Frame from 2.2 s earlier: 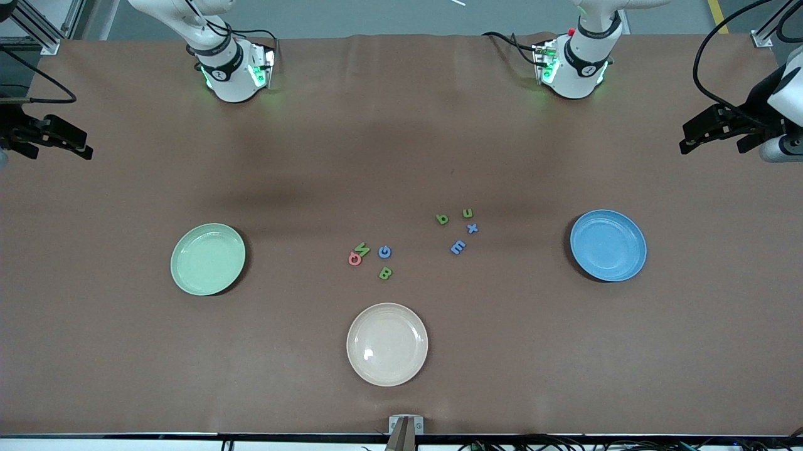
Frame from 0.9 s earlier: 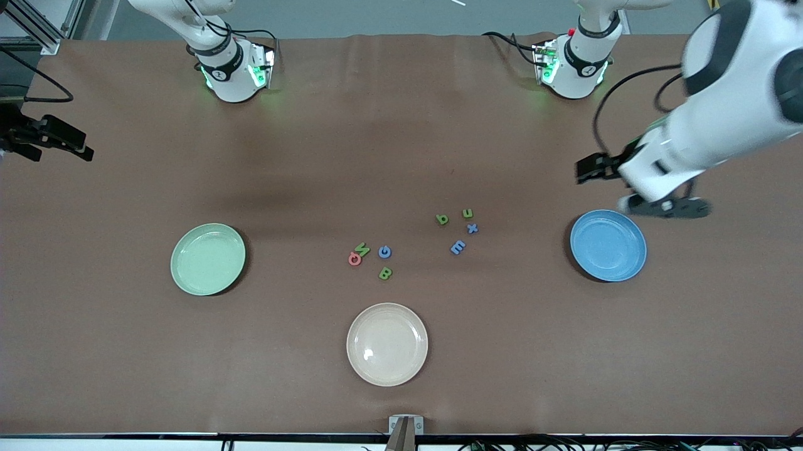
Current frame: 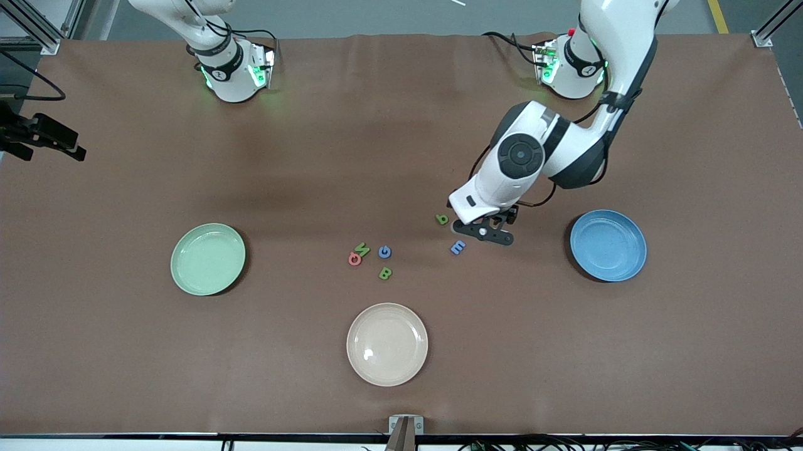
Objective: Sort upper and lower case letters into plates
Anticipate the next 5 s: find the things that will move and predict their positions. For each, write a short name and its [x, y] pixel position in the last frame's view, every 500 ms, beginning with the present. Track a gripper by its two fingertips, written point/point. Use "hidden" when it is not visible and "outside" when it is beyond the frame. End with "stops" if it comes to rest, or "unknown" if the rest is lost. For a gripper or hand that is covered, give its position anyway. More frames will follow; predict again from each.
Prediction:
robot's left gripper: [457, 212]/[492, 221] [450, 229]/[481, 241] [451, 235]/[475, 247] [448, 240]/[470, 252] [447, 241]/[464, 251] [450, 244]/[463, 251] [453, 246]/[461, 250] [488, 240]/[497, 244] [547, 235]/[557, 239] [600, 246]/[610, 248] [615, 258]/[625, 259]
robot's right gripper: [35, 157]/[84, 157] [59, 202]/[102, 204] [115, 224]/[150, 237] [228, 239]/[259, 258] [298, 253]/[324, 272] [327, 252]/[351, 270] [339, 253]/[359, 270] [345, 254]/[361, 267] [350, 259]/[359, 266] [326, 264]/[336, 271] [249, 265]/[260, 271]

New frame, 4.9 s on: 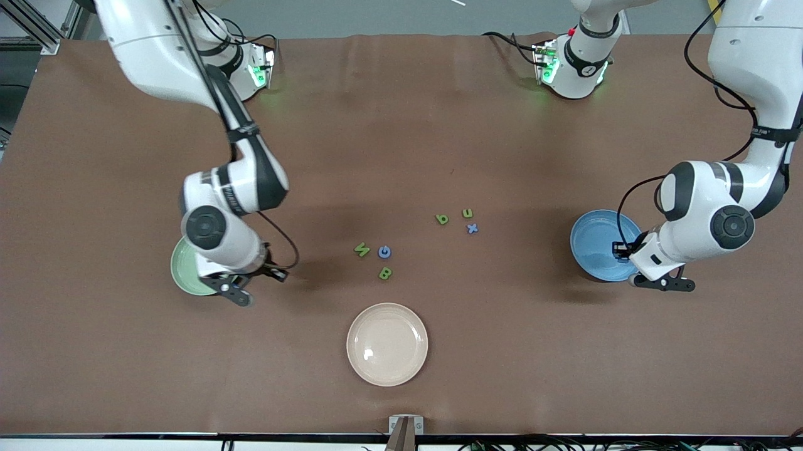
robot's left gripper: [617, 256]/[627, 257] [614, 253]/[623, 254] [614, 250]/[624, 251] [608, 254]/[633, 258] [539, 247]/[575, 250] [470, 234]/[502, 228] [460, 240]/[490, 233] [458, 238]/[484, 232] [460, 233]/[482, 227] [463, 232]/[480, 227] [466, 230]/[474, 228]
robot's right gripper: [265, 268]/[277, 274] [198, 250]/[210, 254] [204, 241]/[215, 244] [206, 240]/[223, 245] [228, 243]/[257, 256] [307, 235]/[332, 254] [343, 237]/[365, 260] [354, 240]/[373, 259] [360, 248]/[368, 256] [326, 256]/[334, 263] [236, 255]/[247, 260]

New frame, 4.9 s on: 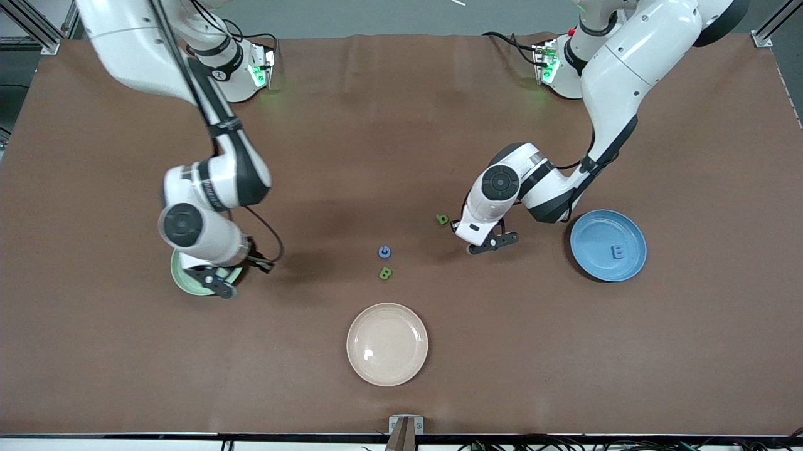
robot's left gripper: [465, 230]/[475, 228] [473, 231]/[482, 228] [533, 229]/[543, 227] [593, 224]/[603, 224] [604, 231]/[614, 231] [605, 233]/[615, 233] [605, 233]/[615, 233] [589, 236]/[615, 237] [530, 225]/[564, 226] [475, 214]/[508, 214] [455, 211]/[486, 211]
robot's right gripper: [254, 257]/[264, 263] [205, 251]/[215, 255] [223, 247]/[233, 251] [227, 247]/[237, 251] [226, 248]/[238, 252] [207, 243]/[237, 255] [287, 231]/[314, 250] [343, 230]/[364, 253] [367, 228]/[384, 253] [374, 238]/[389, 262] [378, 241]/[390, 259]

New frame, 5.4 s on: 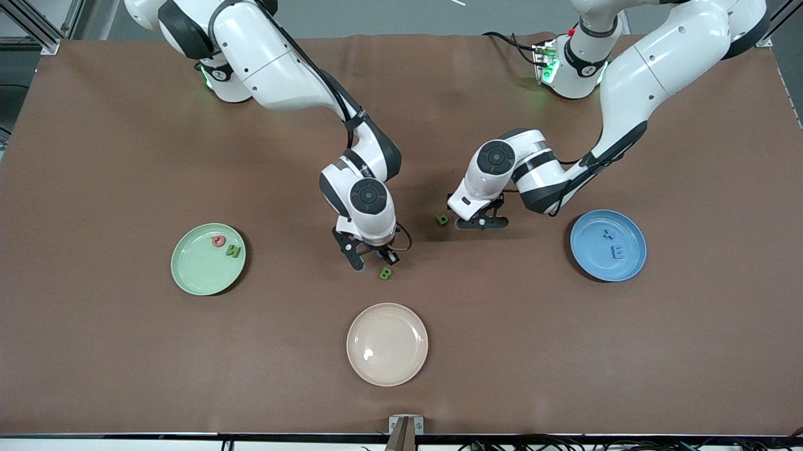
robot's left gripper: [457, 210]/[483, 209] [455, 213]/[476, 211] [458, 214]/[472, 213] [461, 216]/[469, 215] [488, 233]/[497, 232] [554, 239]/[564, 238] [587, 234]/[597, 234] stops
robot's right gripper: [380, 246]/[387, 255] [331, 262]/[339, 271] [233, 254]/[243, 261] [183, 255]/[194, 260] [187, 251]/[198, 256] [193, 249]/[204, 253] [192, 247]/[206, 252] [193, 244]/[221, 256] [271, 244]/[296, 265] [333, 255]/[352, 281] [361, 254]/[384, 276]

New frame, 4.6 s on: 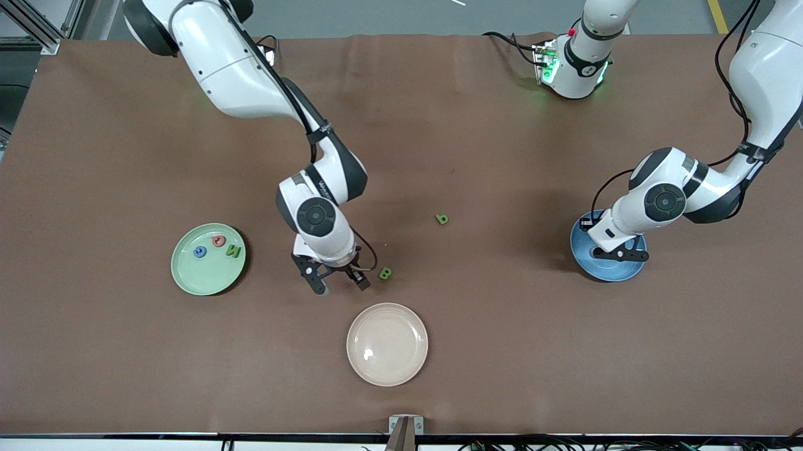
green capital B: [385, 273] [385, 273] [385, 273] [383, 273] [371, 290] stops
robot's left gripper: [590, 231]/[599, 232] [588, 231]/[602, 232] [565, 229]/[599, 230] [499, 214]/[533, 208] [449, 216]/[478, 203] [429, 221]/[455, 205] [431, 224]/[452, 211] [434, 222]/[448, 213] [436, 221]/[445, 216] [438, 223]/[446, 218] [463, 230]/[472, 225]
robot's right gripper: [342, 256]/[361, 282] [366, 252]/[389, 273] [374, 252]/[397, 271] [377, 259]/[391, 271] [380, 269]/[380, 269] [368, 274]/[373, 279] [358, 267]/[381, 286] [355, 273]/[383, 281] [357, 283]/[386, 282] [354, 288]/[383, 286] [358, 291]/[383, 289]

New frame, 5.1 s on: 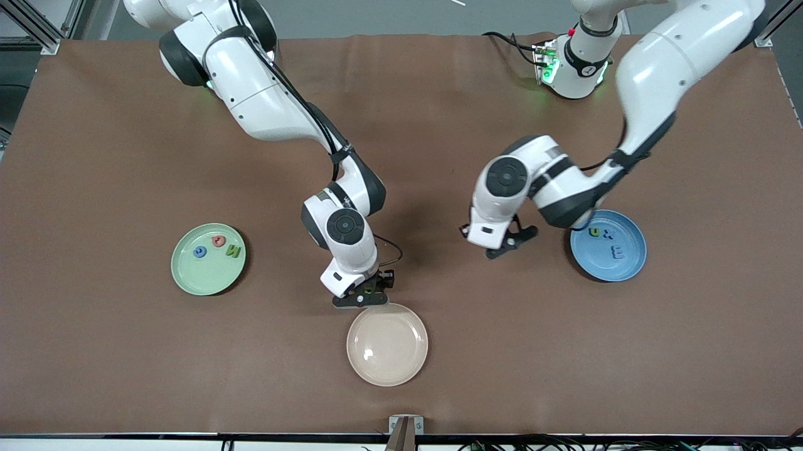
green capital B: [371, 288] hidden hidden hidden [206, 271] [213, 266] stops
robot's left gripper: [476, 232]/[485, 227] [546, 248]/[555, 243] [588, 253]/[598, 250] [599, 256]/[608, 253] [598, 258]/[607, 255] [597, 257]/[606, 254] [595, 261]/[621, 251] [608, 263]/[640, 249] [596, 253]/[630, 243] [591, 245]/[627, 237] [632, 220]/[673, 216]
robot's right gripper: [358, 291]/[382, 289] [364, 292]/[373, 292] [332, 294]/[342, 294] [245, 288]/[256, 287] [202, 271]/[211, 269] [209, 264]/[218, 262] [202, 267]/[220, 263] [167, 257]/[202, 255] [107, 227]/[148, 229] [67, 219]/[113, 223] [64, 214]/[110, 218]

